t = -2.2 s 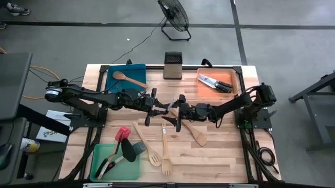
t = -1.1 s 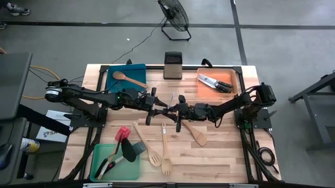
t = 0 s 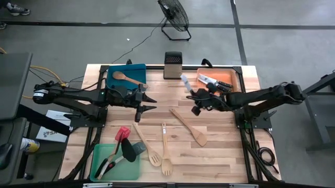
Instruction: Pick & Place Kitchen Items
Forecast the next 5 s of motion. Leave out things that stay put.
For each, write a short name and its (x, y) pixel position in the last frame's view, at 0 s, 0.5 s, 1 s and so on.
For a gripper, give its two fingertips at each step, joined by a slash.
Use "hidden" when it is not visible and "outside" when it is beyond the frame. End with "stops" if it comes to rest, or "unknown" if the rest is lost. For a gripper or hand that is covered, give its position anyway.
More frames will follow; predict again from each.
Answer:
small knife with black handle: (189, 87) (204, 79) (210, 76) (211, 79) (211, 81) (212, 83) (212, 84) stops
robot's right gripper: (190, 96)/(192, 94) (211, 90)/(213, 89) (221, 89)/(223, 87) (224, 90)/(226, 88) (224, 91)/(226, 88) (221, 92)/(226, 87) (212, 95)/(217, 92) (199, 106)/(203, 103) (191, 120)/(194, 116) (187, 123)/(191, 118) (186, 125)/(191, 120)

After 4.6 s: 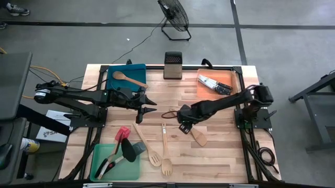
flat wooden spatula: (191, 129) (191, 129) (191, 129) (190, 129) (188, 126) (183, 120) (179, 110) (169, 109) (166, 108) stops
robot's left gripper: (157, 105)/(157, 110) (156, 106)/(156, 110) (156, 106)/(156, 110) (156, 106)/(156, 110) (155, 106)/(155, 111) (156, 106)/(156, 110) (157, 105)/(157, 110) (160, 103)/(160, 108) (160, 103)/(160, 108) (161, 98)/(158, 112) (157, 94)/(155, 109)
robot's right gripper: (186, 124)/(191, 119) (186, 126)/(191, 121) (186, 128)/(190, 123) (187, 129)/(190, 125) (187, 126)/(188, 124) (181, 118)/(183, 116) (181, 109)/(183, 107) (169, 110)/(171, 108) (165, 110)/(166, 108) stops

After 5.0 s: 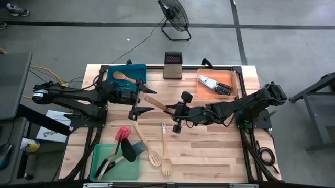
flat wooden spatula: (164, 108) (164, 108) (164, 108) (163, 108) (163, 109) (152, 99) (139, 86) (134, 77) (127, 77) stops
robot's left gripper: (157, 94)/(155, 109) (154, 96)/(151, 110) (153, 97)/(151, 106) (153, 99)/(151, 104) (153, 99)/(152, 104) (155, 94)/(155, 98) (153, 84)/(154, 89) (147, 79)/(148, 83) (141, 75)/(142, 79) stops
robot's right gripper: (165, 110)/(166, 107) (164, 110)/(165, 107) (164, 110)/(165, 107) (164, 111)/(165, 108) (163, 114)/(166, 104) (169, 114)/(173, 102) (173, 112)/(178, 100) (173, 111)/(178, 100) (173, 111)/(178, 100) (173, 111)/(178, 100) (174, 108)/(179, 98)

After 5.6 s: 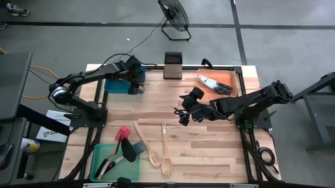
robot's left gripper: (142, 80)/(141, 85) (141, 78)/(142, 83) (139, 88)/(138, 92) (138, 107)/(135, 112) (136, 116)/(132, 120) (136, 118)/(130, 124) (139, 121)/(132, 125) (140, 123)/(133, 127) (139, 124)/(132, 128) (138, 125)/(133, 127) (137, 126)/(135, 127)
robot's right gripper: (174, 107)/(180, 97) (174, 107)/(180, 97) (175, 109)/(180, 99) (175, 112)/(180, 102) (176, 116)/(180, 105) stops

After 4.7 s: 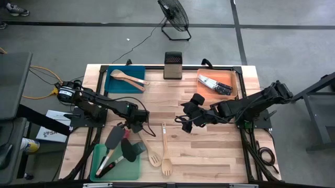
slotted wooden spoon: (148, 146) (150, 148) (154, 148) (158, 144) (159, 140) (160, 125) (162, 111) (165, 107) (166, 106) (166, 105) (166, 103)
robot's left gripper: (137, 126)/(134, 128) (137, 126)/(135, 127) (143, 124)/(141, 125) (146, 122)/(144, 123) (146, 118)/(144, 119) (144, 105)/(142, 106) (147, 96)/(146, 98) (147, 95)/(146, 97) (149, 96)/(148, 98) (149, 95)/(148, 98) (144, 90)/(142, 95)
robot's right gripper: (177, 116)/(181, 105) (177, 116)/(181, 105) (177, 116)/(181, 105) (177, 116)/(181, 105) (177, 116)/(181, 105) (177, 116)/(181, 105) (170, 115)/(175, 104) (164, 113)/(169, 103) (167, 110)/(170, 102) (168, 107)/(169, 105) (177, 104)/(178, 101)

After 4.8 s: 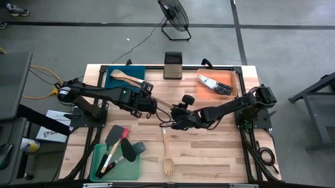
slotted wooden spoon: (167, 105) (165, 99) (163, 93) (186, 87) (196, 94) (197, 102) (191, 102) (188, 102) (186, 102) (185, 101) (168, 94)
robot's left gripper: (149, 94)/(147, 99) (139, 87)/(138, 93) (141, 86)/(140, 93) (136, 81)/(137, 88) (164, 83)/(164, 91) (179, 89)/(178, 98) (180, 91)/(178, 100) (179, 91)/(177, 100) (178, 94)/(177, 97) (178, 94)/(177, 98) (175, 91)/(175, 95)
robot's right gripper: (170, 107)/(172, 105) (178, 102)/(179, 100) (170, 99)/(172, 96) (189, 89)/(190, 87) (194, 96)/(195, 94) (194, 105)/(194, 101) (189, 105)/(189, 102) (186, 105)/(186, 102) (186, 105)/(186, 102) (185, 107)/(186, 98) (187, 108)/(189, 97)

